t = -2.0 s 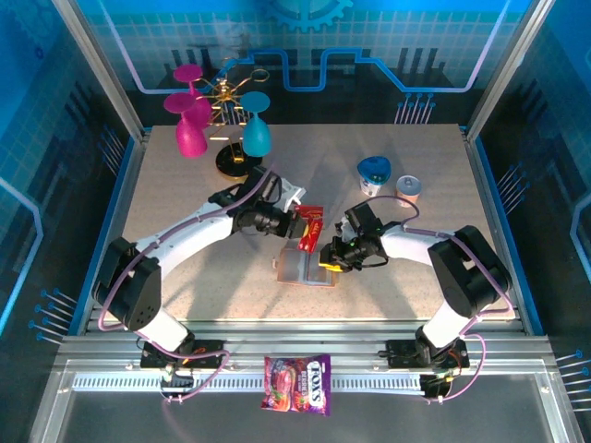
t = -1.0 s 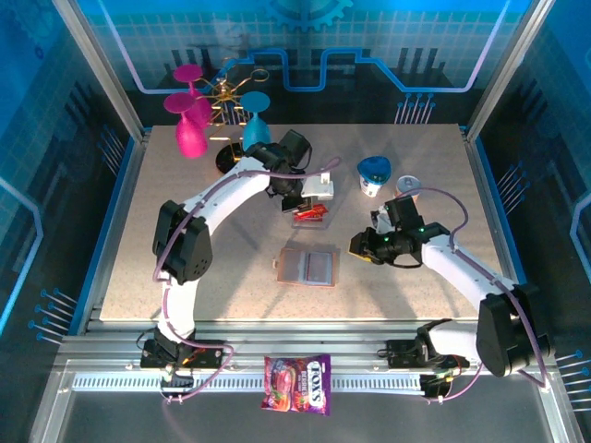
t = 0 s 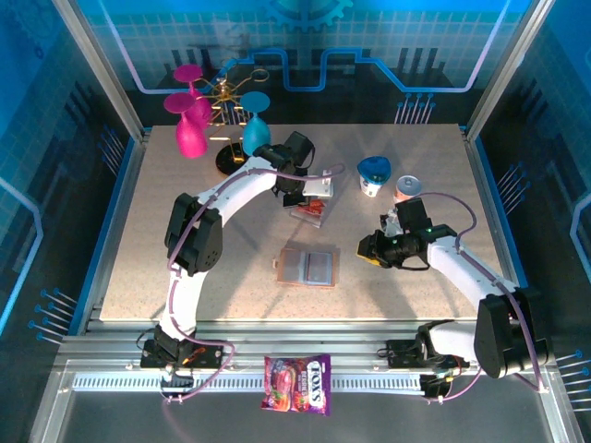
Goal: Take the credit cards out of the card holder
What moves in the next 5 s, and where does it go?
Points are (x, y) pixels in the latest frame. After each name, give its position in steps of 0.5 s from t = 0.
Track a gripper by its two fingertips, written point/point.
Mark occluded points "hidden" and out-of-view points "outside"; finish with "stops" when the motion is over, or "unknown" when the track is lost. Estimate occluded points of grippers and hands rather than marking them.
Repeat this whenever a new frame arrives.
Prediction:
clear plastic card stand: (310, 211) (310, 211) (310, 211) (309, 212) (309, 212) (308, 220) (308, 224) (307, 224) (304, 225) stops
red credit card: (310, 206) (310, 205) (310, 204) (309, 206) (308, 208) (307, 218) (305, 223) stops
red credit card: (309, 209) (309, 209) (309, 209) (308, 209) (308, 210) (306, 219) (306, 224) (306, 225) (303, 226) (301, 226) hidden
robot's left gripper: (308, 203)/(308, 203) (308, 202)/(308, 203) (308, 199)/(308, 199) (307, 197)/(307, 197) (304, 203)/(304, 204) (307, 217)/(307, 217) (304, 222)/(304, 222) (306, 218)/(306, 219) (305, 221)/(305, 221) (300, 221)/(301, 228) (304, 205)/(306, 215)

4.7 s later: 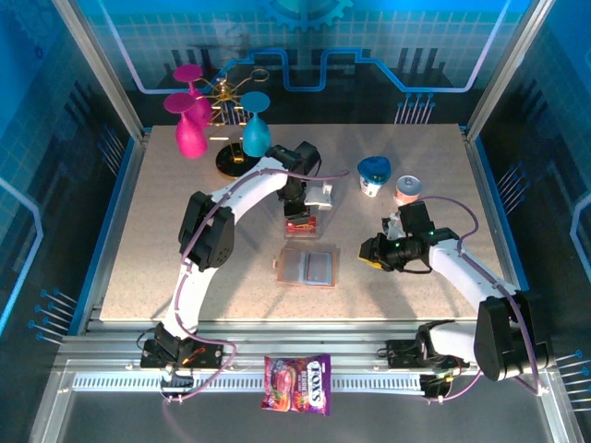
robot's left gripper: (302, 214)/(303, 223) (303, 202)/(308, 211) (304, 221)/(312, 222) (318, 256)/(326, 254) (320, 271)/(330, 267) (316, 274)/(323, 272) (313, 275)/(316, 274) (312, 275)/(314, 274) (312, 274)/(314, 274) (312, 273)/(314, 272) (298, 254)/(301, 253)
robot's right gripper: (359, 256)/(367, 261) (352, 256)/(359, 260) (345, 258)/(352, 262) (344, 259)/(351, 263) (344, 259)/(351, 263) (340, 262)/(347, 266) (334, 262)/(342, 266) (326, 260)/(333, 263) (322, 260)/(328, 264) stops

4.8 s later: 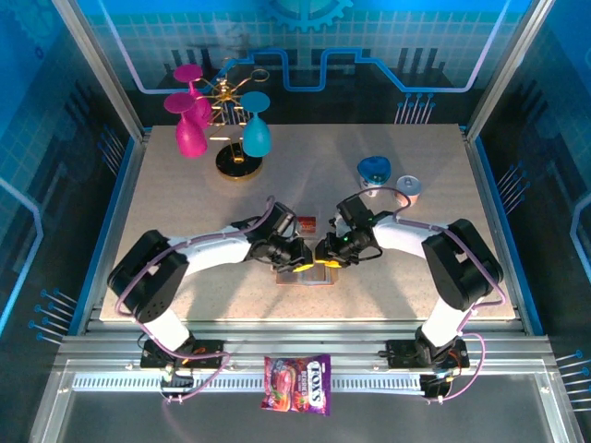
robot's left gripper: (308, 266)/(312, 264) (277, 265)/(280, 264) (276, 273)/(279, 272) (279, 272)/(281, 271) (285, 269)/(288, 268) (316, 268)/(324, 265) (315, 271)/(324, 267) (313, 272)/(321, 269) (310, 273)/(314, 270) stops
robot's right gripper: (317, 260)/(325, 263) (317, 260)/(326, 264) (316, 261)/(325, 263) (312, 260)/(321, 263) (311, 258)/(320, 261) (333, 255)/(342, 259) (335, 256)/(344, 260) (333, 258)/(341, 262) (327, 264)/(335, 268) (324, 270)/(332, 273) (322, 270)/(328, 272)

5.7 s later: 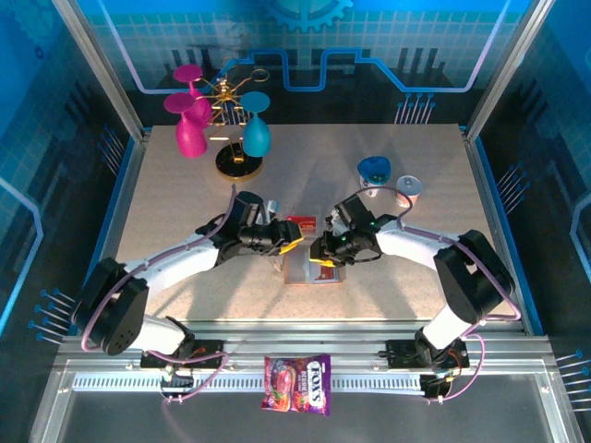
robot's left gripper: (296, 243)/(303, 237) (273, 240)/(281, 232) (270, 246)/(275, 239) (298, 249)/(303, 245) (314, 261)/(320, 256) (315, 263)/(322, 257) (313, 266)/(321, 261) (310, 266)/(319, 261) (308, 263)/(317, 258) stops
robot's right gripper: (311, 259)/(318, 262) (288, 259)/(299, 263) (283, 265)/(294, 268) (307, 251)/(317, 255) (330, 252)/(340, 257) (332, 254)/(342, 259) (332, 254)/(342, 259) (329, 255)/(339, 260) (322, 260)/(331, 264) (316, 263)/(324, 267) (316, 265)/(325, 269)

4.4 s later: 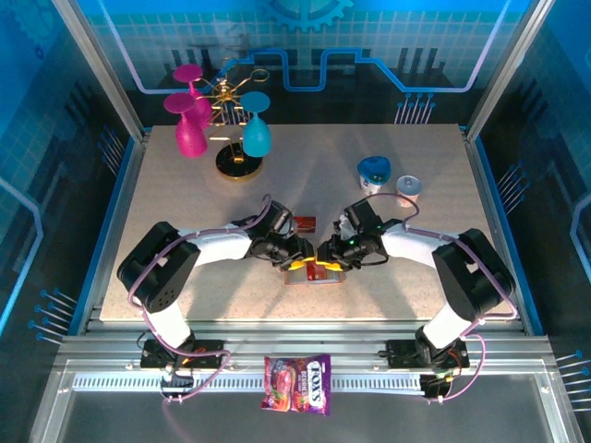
red credit card: (316, 266) (316, 266) (316, 266) (316, 266) (316, 266) (313, 264) (304, 259) (299, 245) (297, 227) (302, 217) (301, 219)
robot's left gripper: (303, 263)/(313, 258) (305, 265)/(313, 259) (305, 265)/(312, 260) (304, 267)/(310, 263) (307, 266)/(310, 264) (305, 265)/(306, 264) (297, 258)/(297, 257) (289, 249)/(289, 249) (295, 225)/(295, 225) (304, 212)/(304, 212) (303, 213)/(303, 214)
robot's right gripper: (317, 261)/(325, 265) (316, 265)/(325, 269) (316, 265)/(325, 269) (316, 265)/(325, 269) (316, 265)/(325, 269) (316, 264)/(325, 268) (317, 263)/(327, 268) (322, 259)/(332, 264) (328, 254)/(337, 259) (340, 258)/(349, 264) (346, 255)/(355, 261)

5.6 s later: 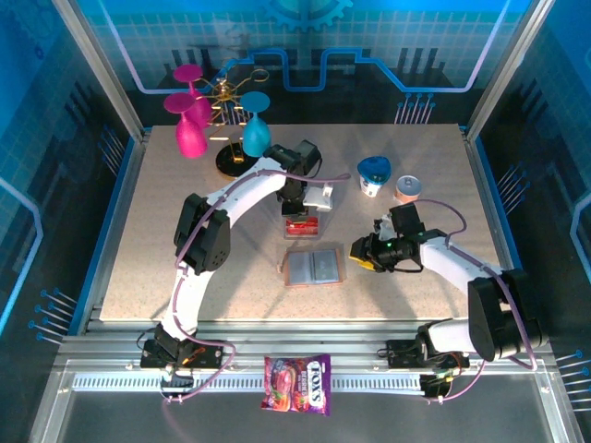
robot's left gripper: (301, 213)/(301, 220) (310, 201)/(312, 209) (314, 212)/(321, 214) (322, 246)/(332, 244) (324, 266)/(335, 262) (321, 272)/(331, 268) (318, 274)/(325, 272) (315, 275)/(318, 274) stops
robot's right gripper: (350, 255)/(359, 262) (349, 255)/(358, 261) (343, 256)/(352, 261) (342, 253)/(351, 259) (342, 252)/(350, 258) (340, 253)/(349, 259) (335, 258)/(343, 264) (332, 260)/(340, 265) (327, 264)/(334, 268) (325, 271)/(332, 275) (325, 274)/(332, 277)

